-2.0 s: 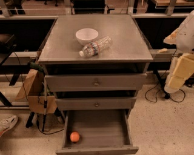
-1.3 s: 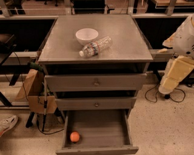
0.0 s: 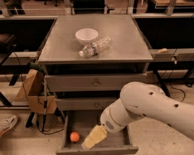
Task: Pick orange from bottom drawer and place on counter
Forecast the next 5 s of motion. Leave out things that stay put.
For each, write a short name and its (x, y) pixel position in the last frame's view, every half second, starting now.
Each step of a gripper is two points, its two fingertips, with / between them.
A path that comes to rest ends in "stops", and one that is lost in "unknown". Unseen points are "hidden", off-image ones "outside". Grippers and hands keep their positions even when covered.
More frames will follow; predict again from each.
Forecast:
robot gripper with yellow fingers: (102, 113)/(85, 147) (99, 115)/(83, 149) (91, 120)/(75, 152) (81, 123)/(67, 154) (74, 124)/(62, 154) (70, 124)/(58, 154) (65, 124)/(55, 154) (64, 121)/(55, 151) (62, 118)/(54, 148) (62, 115)/(55, 145) (63, 114)/(60, 142)

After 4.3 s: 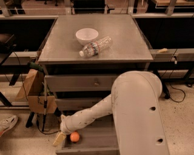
robot gripper with yellow fingers: (62, 115)/(54, 145) (63, 114)/(59, 143) (64, 113)/(63, 141) (65, 112)/(67, 139) (66, 112)/(67, 139) (72, 114)/(72, 140) (79, 118)/(78, 143) (79, 118)/(78, 143) (79, 119)/(77, 143) (78, 122)/(75, 145) (76, 123)/(74, 146)

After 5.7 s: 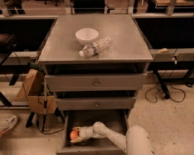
orange: (75, 135) (75, 135) (79, 131) (83, 127) (85, 124) (87, 119) (88, 113) (86, 110) (81, 100) (66, 71) (59, 57)
robot gripper with yellow fingers: (73, 129)/(71, 142) (73, 129)/(71, 141) (77, 125)/(75, 137) (80, 121)/(79, 134) (82, 117)/(82, 131) (83, 111)/(84, 127) (83, 105)/(84, 122) (82, 102)/(83, 119) (76, 91)/(78, 109) (59, 61)/(64, 81) (52, 47)/(58, 68)

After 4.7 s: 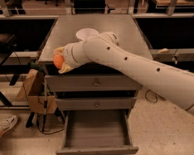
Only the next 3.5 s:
orange: (61, 61) (58, 55) (54, 48) (54, 43) (58, 42) (61, 43) (61, 42) (61, 41)
robot gripper with yellow fingers: (54, 51)/(59, 72) (51, 45)/(57, 65) (47, 39)/(55, 59) (47, 34)/(55, 53) (52, 33)/(58, 52) (55, 33)/(60, 53) (55, 33)/(60, 52) (55, 32)/(60, 51)

